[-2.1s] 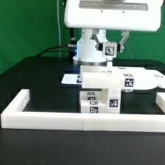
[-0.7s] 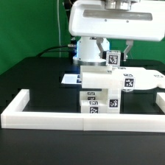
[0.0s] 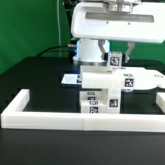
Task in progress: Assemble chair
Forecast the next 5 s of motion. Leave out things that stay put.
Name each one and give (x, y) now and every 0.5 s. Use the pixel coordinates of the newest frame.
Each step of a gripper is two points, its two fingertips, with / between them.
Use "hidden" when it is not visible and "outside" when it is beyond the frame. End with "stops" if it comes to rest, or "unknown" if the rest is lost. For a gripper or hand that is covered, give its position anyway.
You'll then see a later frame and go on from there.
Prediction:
white cube nut with tags: (115, 60) (115, 61) (115, 63) (113, 64) (112, 64) (111, 65) (109, 65) (108, 65) stops
white chair assembly: (117, 85) (117, 85) (117, 85) (116, 85) (115, 85) (114, 85) stops
gripper: (108, 60)/(121, 61) (107, 62)/(120, 63) (108, 63)/(121, 64) (106, 64)/(119, 65) (105, 65)/(118, 66) (105, 65)/(118, 66) (102, 65)/(115, 66) (102, 65)/(114, 66) (101, 65)/(114, 66) (102, 65)/(114, 66) (104, 65)/(113, 66)

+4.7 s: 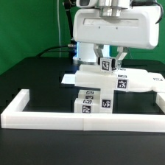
white cube nut with tags: (107, 65) (107, 65) (106, 65) (107, 65) (107, 66) (107, 66) (107, 66) (104, 66) stops
gripper: (103, 65)/(114, 66) (105, 65)/(113, 66) (104, 64)/(115, 67) (99, 63)/(122, 67) (95, 63)/(123, 67) (96, 63)/(125, 68) (87, 59)/(116, 61) (83, 57)/(112, 59) (85, 57)/(114, 59) (85, 52)/(113, 51) (86, 54)/(114, 53)

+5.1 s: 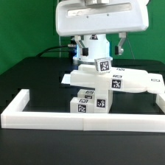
gripper: (88, 56)/(116, 54) (89, 63)/(117, 63) (96, 64)/(109, 64) (97, 64)/(108, 64) (98, 64)/(107, 65) (100, 64)/(106, 65) (96, 64)/(111, 66) (91, 64)/(117, 66) (88, 64)/(116, 66) (87, 64)/(115, 66) (94, 65)/(107, 65)

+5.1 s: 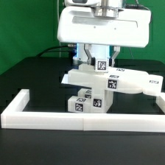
white cube nut with tags: (102, 65) (100, 65) (98, 65) (95, 64) (95, 65) (95, 66) (95, 66) (95, 66) (95, 66) (92, 66) (91, 66)
white chair assembly: (109, 86) (109, 86) (108, 86) (107, 87) (106, 87) (106, 87) (106, 87) (106, 87) (106, 87) (105, 87) (105, 87)
gripper: (94, 65)/(107, 65) (94, 65)/(107, 66) (92, 64)/(102, 65) (92, 64)/(99, 65) (92, 65)/(96, 65) (91, 64)/(100, 66) (86, 64)/(105, 66) (82, 64)/(108, 66) (80, 64)/(105, 65) (85, 64)/(98, 65) (86, 64)/(98, 65)

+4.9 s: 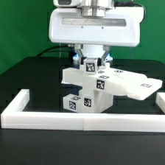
white chair assembly: (105, 87) (105, 87) (105, 87) (106, 87) (109, 88) stops
gripper: (85, 64)/(98, 65) (87, 64)/(97, 65) (88, 64)/(96, 65) (91, 64)/(95, 65) (95, 64)/(95, 65) (93, 64)/(100, 66) (88, 64)/(104, 66) (84, 64)/(108, 66) (83, 64)/(105, 66) (88, 65)/(100, 66) (90, 65)/(99, 66)

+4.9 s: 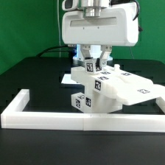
gripper: (90, 65)/(99, 66) (92, 65)/(98, 66) (95, 65)/(98, 66) (92, 64)/(109, 66) (87, 65)/(111, 66) (82, 63)/(110, 64) (78, 61)/(107, 61) (79, 61)/(108, 62) (79, 62)/(104, 63) (85, 62)/(97, 63) (86, 62)/(96, 63)

